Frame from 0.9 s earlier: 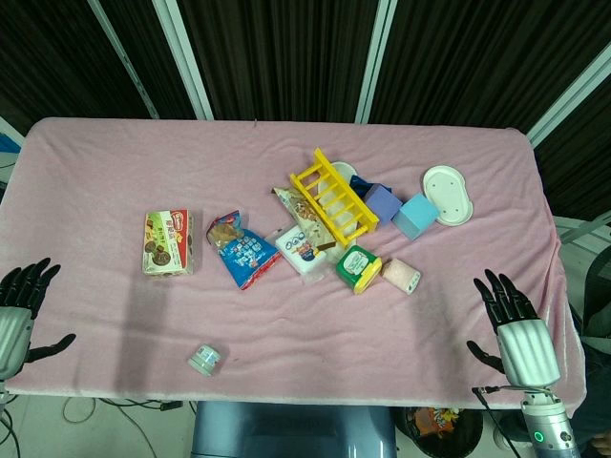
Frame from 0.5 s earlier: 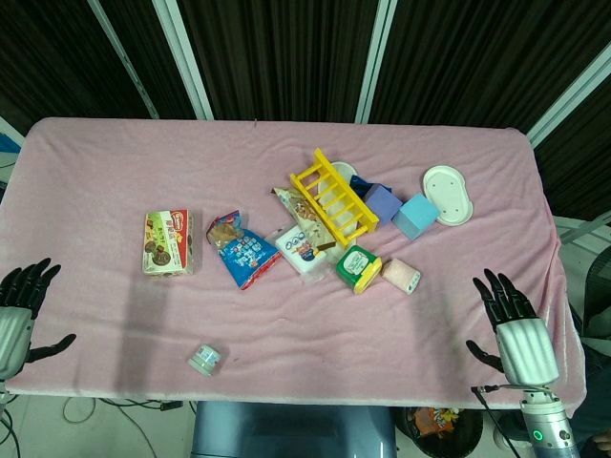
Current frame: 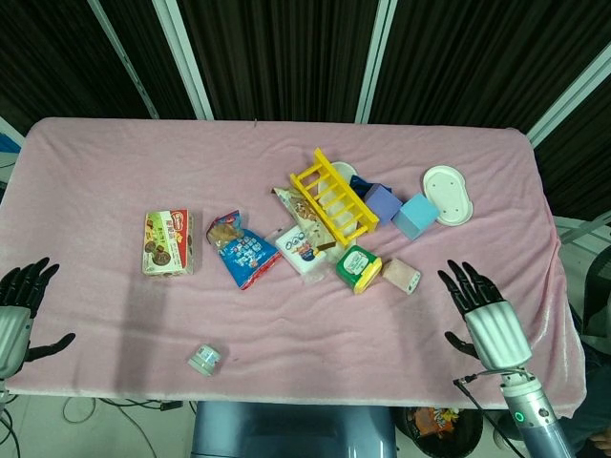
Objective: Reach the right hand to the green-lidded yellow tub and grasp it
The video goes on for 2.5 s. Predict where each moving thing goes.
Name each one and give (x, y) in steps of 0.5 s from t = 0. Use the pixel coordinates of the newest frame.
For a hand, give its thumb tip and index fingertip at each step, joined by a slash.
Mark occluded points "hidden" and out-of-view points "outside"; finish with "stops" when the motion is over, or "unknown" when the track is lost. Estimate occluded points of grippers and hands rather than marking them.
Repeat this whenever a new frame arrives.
right robot hand: (446, 333)/(439, 272) (388, 299)/(357, 244) (363, 285)/(322, 239) (361, 283)/(318, 247) (364, 286)/(336, 256) (364, 295)/(339, 254)

